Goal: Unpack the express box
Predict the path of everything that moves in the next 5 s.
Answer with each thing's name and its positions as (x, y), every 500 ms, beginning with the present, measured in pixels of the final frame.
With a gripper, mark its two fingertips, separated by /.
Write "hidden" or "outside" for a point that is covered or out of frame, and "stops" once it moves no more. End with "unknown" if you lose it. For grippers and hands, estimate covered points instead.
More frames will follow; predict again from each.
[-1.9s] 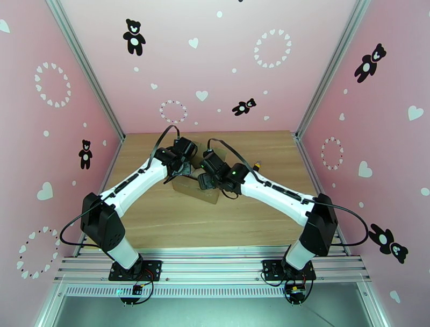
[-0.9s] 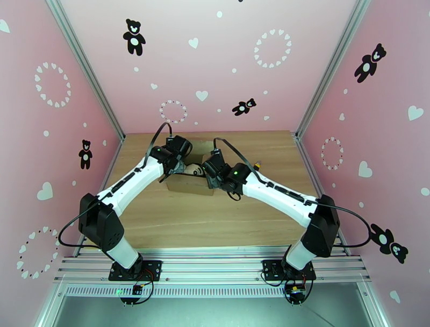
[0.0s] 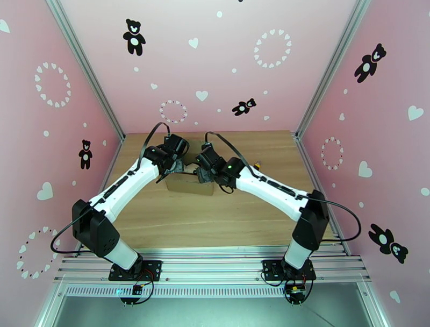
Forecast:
left gripper: (170, 169)/(174, 170) (169, 169)/(172, 170) (167, 168)/(171, 170) (164, 168)/(167, 170) (160, 170)/(163, 172) (159, 173)/(162, 175) (159, 176)/(162, 179) (158, 179)/(161, 181) (158, 180)/(161, 183) (153, 173)/(160, 178) (147, 167)/(158, 174)
right gripper: (204, 178)/(207, 179) (205, 177)/(208, 178) (206, 176)/(208, 178) (216, 172)/(219, 173) (220, 170)/(223, 171) (223, 168)/(226, 168) (226, 166)/(228, 165) (227, 166)/(229, 163) (227, 167)/(229, 163) (227, 158)/(230, 153) (209, 154)/(214, 147)

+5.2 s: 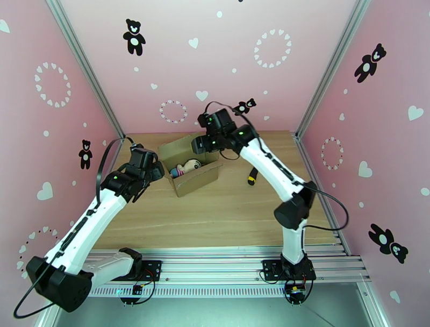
plush doll in striped shirt: (187, 168) (187, 168) (187, 168) (187, 169) (187, 169) (186, 168) (185, 161) (185, 156) (189, 151) (204, 161) (223, 182)
left gripper: (144, 166)/(157, 173) (135, 166)/(155, 174) (133, 167)/(154, 175) (133, 168)/(155, 176) (134, 170)/(157, 178) (134, 170)/(157, 178) (135, 168)/(157, 176) stops
right gripper: (199, 154)/(204, 146) (192, 165)/(193, 154) (192, 170)/(189, 160) (192, 173)/(188, 162) (192, 172)/(189, 165) (193, 170)/(190, 165) (193, 163)/(191, 158) (194, 158)/(193, 153) (200, 153)/(199, 148) (215, 164)/(214, 158) (235, 184)/(233, 179)

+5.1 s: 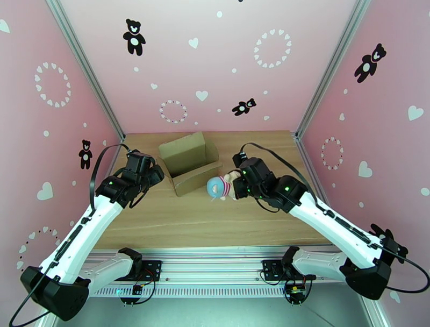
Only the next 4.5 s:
plush doll in striped shirt: (227, 186) (226, 198) (223, 200) (220, 201) (217, 198) (215, 191) (216, 193) stops
left gripper: (135, 166)/(157, 174) (136, 166)/(157, 174) (136, 166)/(157, 174) (137, 167)/(158, 174) (137, 166)/(159, 172) (136, 163)/(159, 167) (133, 163)/(156, 163) (127, 168)/(149, 164) (129, 178)/(153, 172) (130, 179)/(154, 173)
right gripper: (239, 188)/(237, 183) (234, 201)/(232, 195) (232, 200)/(230, 193) (229, 200)/(227, 192) (234, 195)/(234, 185) (251, 184)/(261, 174) (265, 181)/(282, 178) (267, 179)/(287, 178) (266, 180)/(286, 179) (264, 181)/(284, 180)

